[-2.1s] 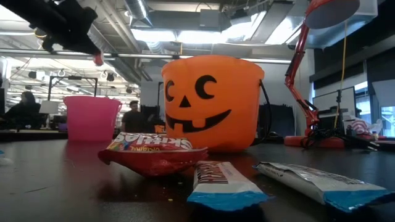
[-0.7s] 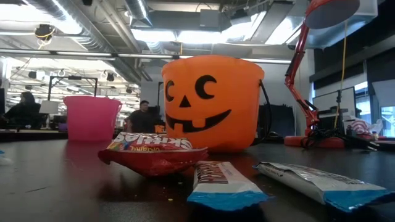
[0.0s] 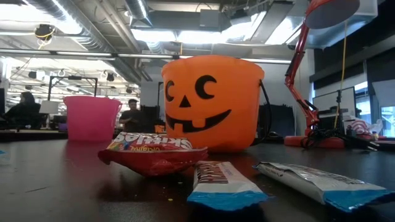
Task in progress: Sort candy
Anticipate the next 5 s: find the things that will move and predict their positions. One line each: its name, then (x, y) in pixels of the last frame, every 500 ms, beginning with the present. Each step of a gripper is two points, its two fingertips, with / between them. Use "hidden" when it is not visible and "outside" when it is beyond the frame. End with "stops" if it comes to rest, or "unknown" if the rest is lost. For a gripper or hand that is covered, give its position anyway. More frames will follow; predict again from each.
white and blue Hershey's bar: (318, 183) (318, 183) (318, 183) (318, 183) (319, 183) (304, 173) (250, 22) (315, 155) (320, 166) stops
right gripper: outside outside outside (370, 160)/(394, 166) (355, 175)/(394, 186) (373, 182)/(389, 204) outside outside outside (361, 133)/(394, 129) (352, 147)/(386, 155)

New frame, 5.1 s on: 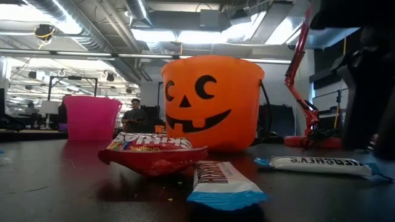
white and blue Hershey's bar: (320, 166) (318, 166) (314, 164) (308, 150) (302, 125) hidden hidden hidden hidden hidden hidden
right gripper: (351, 150)/(384, 160) (341, 162)/(366, 168) (340, 166)/(359, 179) (342, 154)/(350, 166) (336, 80)/(344, 90) (321, 9)/(330, 17) outside (215, 49)/(224, 49) (223, 76)/(235, 76) outside outside

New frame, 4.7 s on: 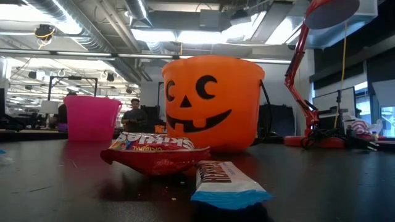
red Skittles packet: (155, 154) (155, 154) (155, 154) (159, 160) (165, 113) hidden hidden (204, 48) (212, 48) hidden hidden
right gripper: outside outside (125, 120)/(136, 129) (142, 151)/(147, 162) (150, 96)/(157, 102) outside outside (199, 42)/(203, 44) (207, 42)/(211, 44) (213, 43)/(217, 46) (210, 25)/(214, 29)

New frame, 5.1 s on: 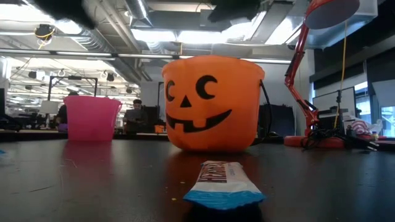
pale candy in clear wrapper: (3, 160) (3, 160) (3, 160) (3, 160) (3, 156) (2, 147) hidden hidden hidden (115, 80) (112, 84)
left gripper: (62, 20)/(93, 28) (0, 46)/(21, 53) (0, 120)/(5, 121) (0, 141)/(5, 138) (0, 153)/(6, 150) (1, 154)/(9, 154) (28, 119)/(37, 120) (73, 61)/(81, 60) (102, 34)/(109, 33) (111, 70)/(116, 69) (110, 83)/(115, 81)

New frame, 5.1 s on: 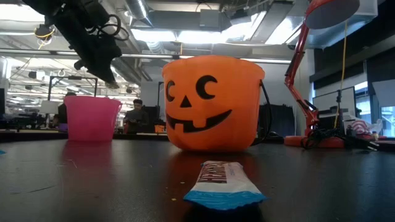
pale candy in clear wrapper: (112, 84) (104, 95) hidden hidden hidden hidden hidden hidden hidden hidden hidden
orange candy in clear wrapper: hidden hidden hidden hidden hidden hidden hidden hidden (27, 146) (50, 113) (78, 71)
left gripper: (109, 84)/(115, 83) (102, 93)/(108, 92) (105, 91)/(111, 90) (106, 85)/(113, 83) (101, 58)/(116, 54) (63, 53)/(83, 59) (10, 81)/(16, 83) (0, 126)/(0, 124) (7, 141)/(22, 140) (34, 110)/(49, 109) (65, 70)/(76, 67)
right gripper: outside outside outside (188, 9)/(195, 16) (185, 7)/(193, 14) (183, 3)/(190, 10) (183, 0)/(187, 6) (182, 0)/(187, 3) stops

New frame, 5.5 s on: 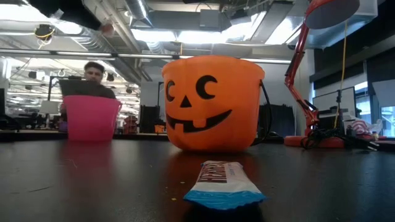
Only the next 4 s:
orange candy in clear wrapper: (107, 29) (101, 56) (97, 78) hidden hidden hidden hidden hidden hidden
left gripper: (96, 30)/(102, 26) (93, 56)/(98, 53) (92, 77)/(96, 75) (101, 75)/(105, 73) (115, 61)/(120, 59) outside outside outside outside
right gripper: (181, 0)/(186, 3) (179, 1)/(184, 6) (177, 1)/(183, 9) (177, 2)/(184, 10) (175, 5)/(183, 13) (175, 4)/(183, 12) stops

